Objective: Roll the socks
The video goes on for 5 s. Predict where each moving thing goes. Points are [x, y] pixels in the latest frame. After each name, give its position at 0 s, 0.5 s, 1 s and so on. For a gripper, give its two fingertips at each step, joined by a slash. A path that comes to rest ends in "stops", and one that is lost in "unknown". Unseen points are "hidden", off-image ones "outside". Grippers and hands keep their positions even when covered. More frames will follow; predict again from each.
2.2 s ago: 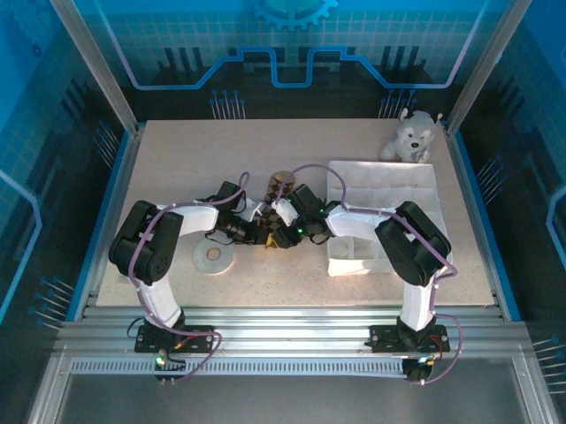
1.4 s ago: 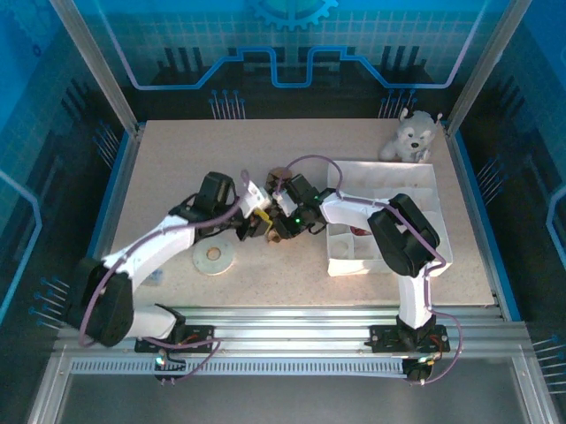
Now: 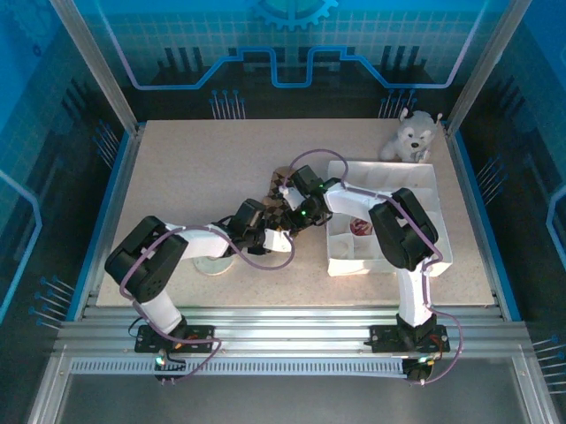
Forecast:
brown argyle socks: [281, 203] [286, 210] [291, 217] [294, 222] [292, 224] [290, 226] [287, 226] [282, 225] [280, 225] [278, 223] [277, 221]
white divided organizer box: [386, 218] [391, 219] [396, 220] [398, 220] [392, 220] [386, 220] stops
robot's left gripper: [277, 234]/[276, 239] [278, 241]/[278, 241] [285, 241]/[285, 241] [293, 256]/[293, 256] [290, 264]/[290, 264] [289, 263]/[289, 263] [283, 260]/[283, 260] [280, 259]/[280, 259] [279, 257]/[279, 257] [276, 252]/[276, 252] [275, 251]/[275, 251]
robot's right gripper: [286, 230]/[292, 227] [296, 229]/[306, 225] [298, 232]/[306, 225] [305, 245]/[310, 233] [294, 253]/[297, 239] [291, 250]/[294, 236] [294, 253]/[296, 241] [288, 251]/[289, 240] [285, 256]/[285, 245] [284, 253]/[285, 246] [284, 247]/[284, 247]

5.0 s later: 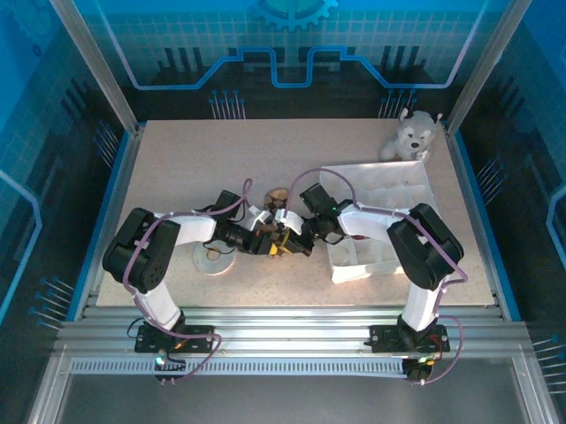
white divided organizer box: [383, 220] [383, 220] [384, 220] [384, 220] [384, 220] [384, 220] [385, 220] [392, 222] stops
robot's left gripper: [275, 251]/[275, 251] [270, 246]/[272, 247] [270, 245]/[274, 245] [266, 219]/[271, 225] [271, 236]/[273, 251] [272, 240]/[273, 253] [273, 244]/[273, 244] [268, 245]/[268, 245] [269, 248]/[270, 248] [267, 248]/[267, 248] [264, 249]/[264, 249]
robot's right gripper: [284, 247]/[284, 247] [281, 243]/[281, 243] [281, 242]/[281, 242] [280, 239]/[280, 239] [280, 239]/[280, 239] [280, 239]/[280, 239] [283, 239]/[285, 237] [287, 239]/[293, 234] [285, 247]/[290, 237] [279, 249]/[282, 236] [276, 254]/[277, 240]

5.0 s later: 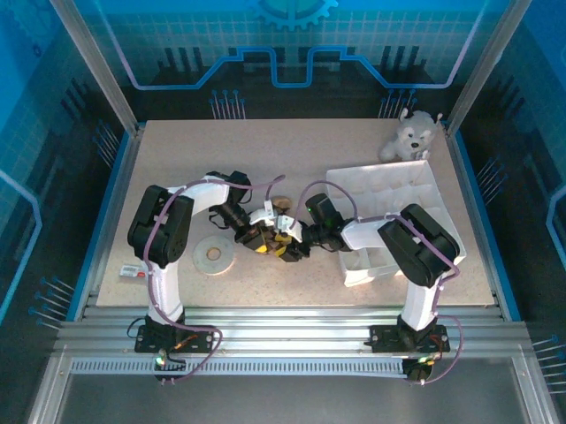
brown argyle socks: [276, 225] [271, 226] [270, 230] [272, 237] [272, 237] [274, 236] [279, 236] [284, 235] stops
robot's left gripper: [264, 249]/[264, 249] [261, 248]/[261, 248] [252, 241]/[255, 246] [247, 216]/[252, 223] [242, 223]/[249, 227] [251, 235]/[260, 236] [260, 236]/[267, 236] [269, 236]/[272, 236] [272, 237]/[275, 238] [265, 236]/[271, 237] [264, 219]/[268, 232]
robot's right gripper: [276, 254]/[277, 241] [273, 249]/[273, 249] [266, 250]/[266, 250] [271, 250]/[271, 250] [272, 247]/[272, 247] [273, 245]/[275, 243] [274, 245]/[278, 242] [284, 235]/[293, 232] [282, 242]/[291, 239] [283, 243]/[283, 243] [288, 242]/[288, 242]

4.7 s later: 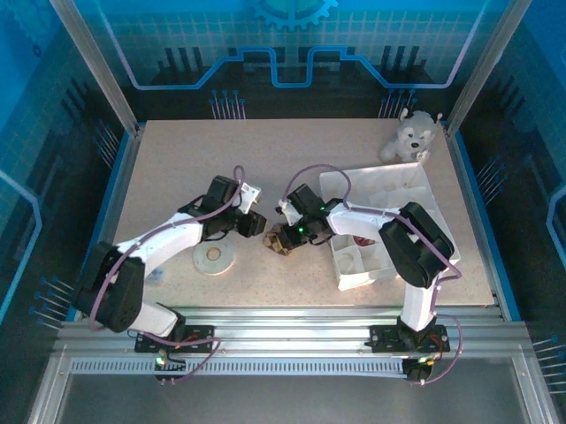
red patterned sock roll: [363, 237] [364, 236] [364, 236] [365, 235] [367, 234] hidden hidden [375, 238] stops
robot's left gripper: [257, 220]/[265, 224] [269, 234]/[269, 248] [279, 239]/[276, 253] [282, 235]/[278, 248] [281, 238]/[281, 238] [266, 252]/[266, 252] [268, 260]/[268, 260] [272, 259]/[272, 259] [271, 260]/[271, 260] [263, 251]/[264, 255] [275, 216]/[278, 218]
robot's right gripper: [283, 243]/[283, 243] [290, 242]/[290, 242] [290, 242]/[290, 242] [290, 241]/[290, 241] [289, 238]/[294, 237] [297, 238]/[304, 234] [288, 260]/[295, 250] [280, 269]/[285, 255] [275, 268]/[278, 253] [272, 258]/[272, 258] [269, 265]/[269, 265]

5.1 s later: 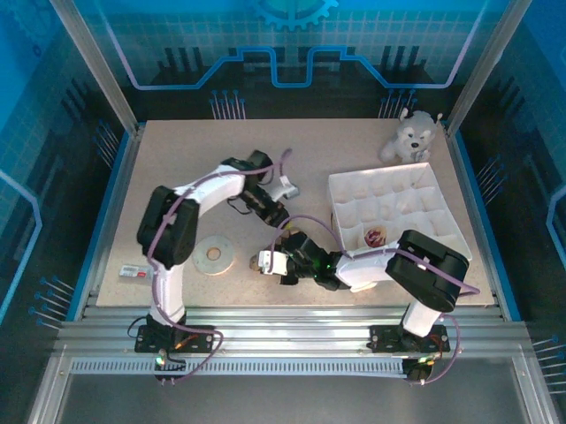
brown argyle socks: [276, 249] [272, 247] [269, 244] [267, 239] [267, 234] [270, 232] [275, 231] [276, 230] [278, 230] [282, 232] [284, 238]
robot's left gripper: [287, 226]/[289, 227] [294, 240]/[295, 240] [277, 229]/[279, 228] [275, 226]/[280, 226] [262, 214]/[269, 213] [247, 210]/[253, 215] [261, 233]/[262, 248] [266, 233]/[265, 248] [268, 235]/[267, 244] [271, 239]/[270, 241] [272, 248]/[271, 250]
robot's right gripper: [269, 264]/[269, 264] [269, 261]/[269, 261] [270, 257]/[270, 257] [273, 250]/[273, 250] [271, 244]/[271, 243] [273, 241]/[273, 241] [276, 239]/[276, 239] [276, 239]/[276, 239] [277, 238]/[278, 238] [289, 237]/[296, 229] [305, 237]/[313, 226]

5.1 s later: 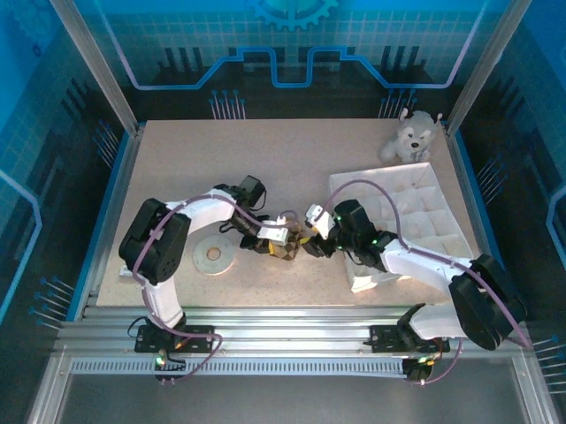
brown argyle socks: [285, 239] [284, 242] [282, 245] [274, 244] [261, 247] [257, 250] [258, 250] [258, 250] stops
robot's left gripper: [273, 249]/[272, 251] [277, 249]/[276, 250] [279, 249]/[278, 251] [271, 248]/[271, 251] [252, 208]/[255, 215] [260, 227]/[261, 228] [255, 240]/[256, 241] [251, 235]/[254, 236] [238, 218]/[241, 220] [247, 249]/[248, 259] [256, 247]/[257, 261]
robot's right gripper: [303, 240]/[311, 228] [291, 261]/[294, 242] [288, 264]/[289, 245] [282, 251]/[282, 249] [260, 257]/[260, 255] [262, 260]/[262, 258] [263, 259]/[262, 257] [266, 256]/[266, 254] stops

